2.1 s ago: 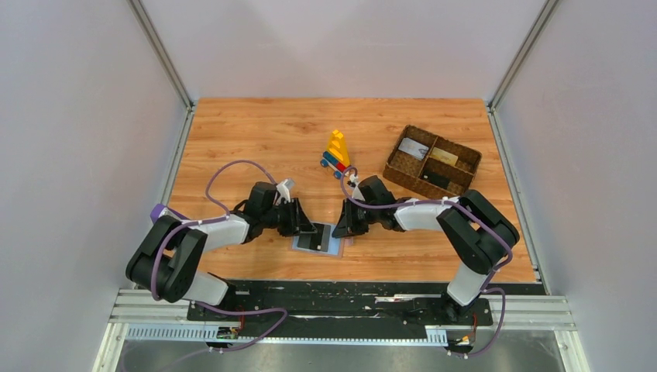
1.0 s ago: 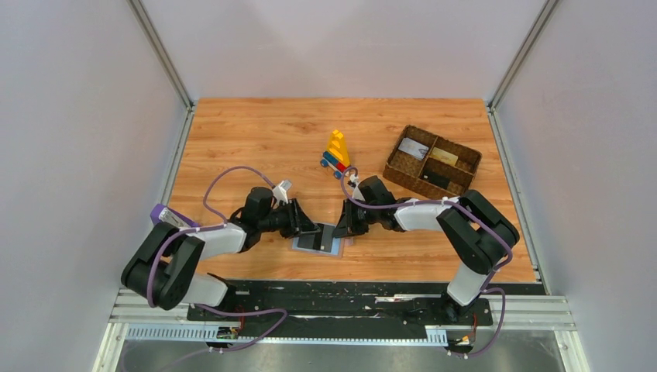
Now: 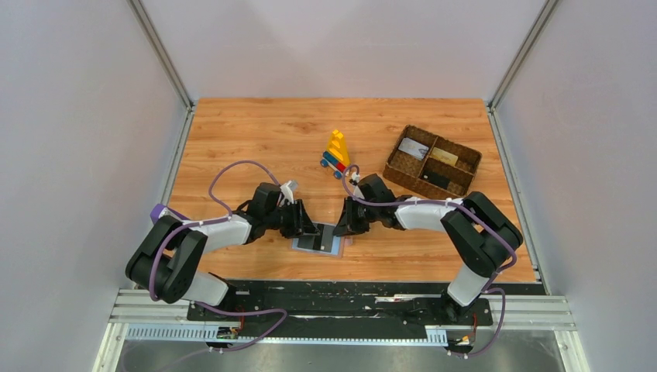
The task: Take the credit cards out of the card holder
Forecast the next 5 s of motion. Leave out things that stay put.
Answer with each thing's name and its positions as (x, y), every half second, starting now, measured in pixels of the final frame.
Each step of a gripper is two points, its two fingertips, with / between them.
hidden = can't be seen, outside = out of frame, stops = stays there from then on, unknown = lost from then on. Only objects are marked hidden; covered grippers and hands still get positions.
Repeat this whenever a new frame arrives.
first black credit card: (317, 238) (318, 237) (318, 235) (313, 229) (320, 217) (323, 219) (326, 222) (348, 214) (398, 191) (449, 169) (441, 172)
robot's left gripper: (312, 235)/(319, 232) (313, 235)/(320, 232) (315, 236)/(319, 234) (309, 227)/(309, 227) (315, 216)/(315, 216) (321, 225)/(321, 225) (322, 226)/(322, 226) (313, 216)/(326, 221) (291, 209)/(312, 218) (283, 208)/(306, 217) (281, 207)/(305, 216)
robot's right gripper: (334, 233)/(335, 234) (330, 237)/(331, 238) (328, 237)/(329, 237) (331, 233)/(333, 234) (334, 213)/(338, 209) (337, 221)/(341, 215) (338, 221)/(338, 220) (349, 202)/(349, 202) (436, 166)/(436, 166) (453, 169)/(453, 169) (447, 171)/(447, 171)

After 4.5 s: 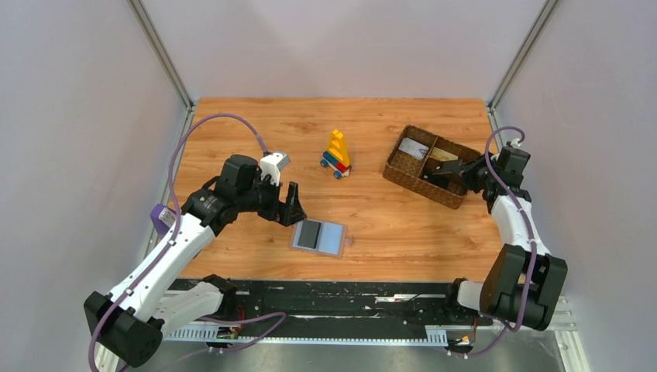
first black credit card: (449, 169) (441, 172) (437, 175) stops
robot's left gripper: (283, 208)/(306, 217) (281, 207)/(305, 216) (280, 207)/(304, 216) (278, 207)/(302, 216) (275, 206)/(300, 215) (278, 217)/(302, 221) (295, 231)/(308, 230) (300, 232)/(306, 231) (305, 237)/(308, 237) (310, 240)/(311, 240) (311, 240)/(311, 240)
robot's right gripper: (453, 169)/(453, 169) (447, 171)/(447, 171) (442, 172)/(443, 173) (443, 169)/(445, 175) (446, 164)/(451, 172) (424, 165)/(431, 172) (356, 204)/(361, 206) (334, 218)/(339, 220) (326, 227)/(331, 229) (326, 235)/(330, 236) (326, 237)/(330, 238)

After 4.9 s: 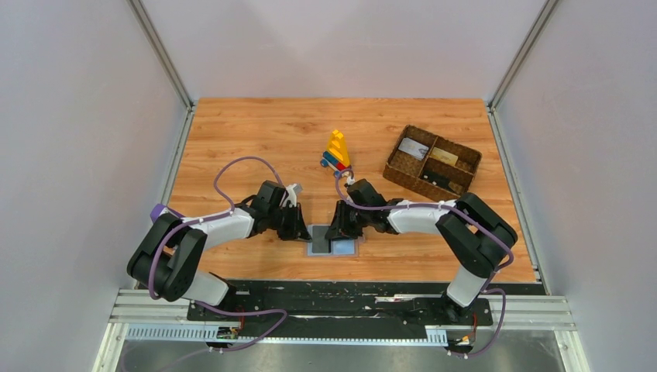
second black credit card: (321, 239) (321, 239) (321, 238) (321, 238) (322, 238) (322, 238) (322, 239) (323, 239) (325, 238) (333, 234) (335, 224)
robot's left gripper: (311, 240)/(311, 240) (310, 240)/(311, 240) (310, 240)/(310, 240) (310, 240)/(310, 240) (310, 241)/(310, 241) (310, 241)/(310, 241) (311, 241)/(311, 241) (311, 240)/(311, 240) (311, 241)/(311, 241) (309, 240)/(311, 240) (305, 224)/(318, 221)
robot's right gripper: (326, 237)/(330, 238) (327, 238)/(328, 238) (328, 235)/(328, 235) (327, 236)/(328, 237) (334, 231)/(334, 231) (334, 235)/(335, 235) (329, 237)/(331, 237) (329, 238)/(330, 238) (333, 237)/(333, 237) (340, 232)/(340, 232) (344, 223)/(344, 223)

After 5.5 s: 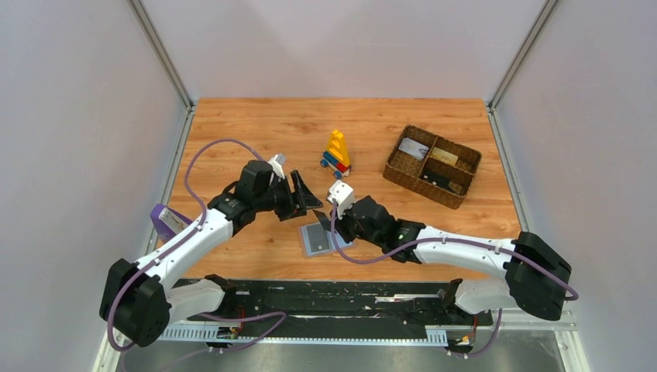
second black credit card: (323, 220) (323, 218) (330, 214) (332, 212) (332, 212) (333, 212) (333, 212) (335, 213) (335, 215) (333, 216) (324, 222)
robot's left gripper: (306, 213)/(322, 204) (314, 214)/(321, 210) (317, 210)/(317, 210) (305, 218)/(311, 216) (288, 210)/(299, 207) (277, 214)/(290, 210) (275, 214)/(288, 210) (274, 215)/(288, 211) (278, 215)/(291, 210) (295, 207)/(309, 202) (314, 209)/(323, 205)
robot's right gripper: (330, 223)/(330, 223) (328, 225)/(328, 225) (330, 227)/(335, 220) (335, 216)/(349, 212) (325, 207)/(345, 207) (322, 207)/(342, 205) (324, 211)/(343, 209) (326, 213)/(341, 211) (333, 220)/(347, 213) (331, 225)/(341, 213) (322, 232)/(330, 218)

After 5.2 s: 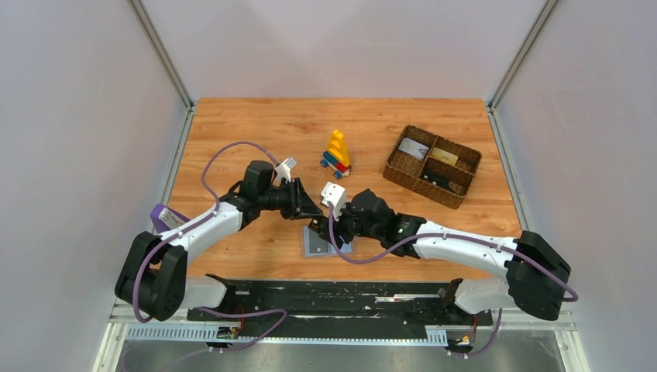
second black credit card: (320, 225) (320, 225) (317, 212) (316, 208) (318, 206) (357, 190) (404, 172) (433, 168) (440, 172) stops
robot's left gripper: (318, 215)/(323, 213) (322, 213)/(322, 213) (312, 198)/(312, 198) (307, 194)/(307, 194) (309, 191)/(309, 191) (305, 195)/(311, 192) (294, 194)/(311, 192) (293, 202)/(311, 202) (288, 202)/(307, 204) stops
robot's right gripper: (320, 234)/(328, 220) (319, 236)/(330, 217) (326, 220)/(338, 210) (330, 210)/(335, 209) (330, 208)/(332, 208) (337, 202)/(337, 202) (391, 173)/(391, 173) (443, 173)/(443, 173) (448, 171)/(448, 171) (445, 173)/(445, 173) (443, 175)/(443, 175)

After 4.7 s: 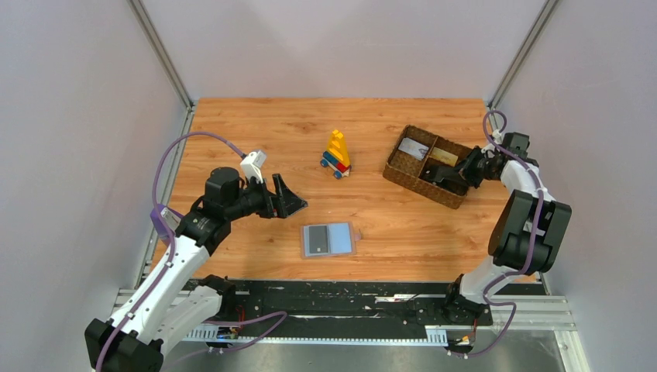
robot's left gripper: (286, 202)/(306, 203) (286, 202)/(306, 202) (286, 201)/(306, 202) (284, 204)/(305, 204) (282, 218)/(304, 214) (269, 205)/(294, 203) (250, 202)/(278, 201) (248, 203)/(276, 201) (261, 213)/(287, 210) (277, 223)/(298, 219) (289, 227)/(303, 223)
robot's right gripper: (444, 174)/(444, 174) (441, 177)/(442, 177) (442, 173)/(444, 175) (446, 167)/(449, 170) (409, 162)/(418, 166) (336, 201)/(355, 204) (307, 227)/(328, 227) (310, 236)/(327, 235) (314, 238)/(330, 236) stops

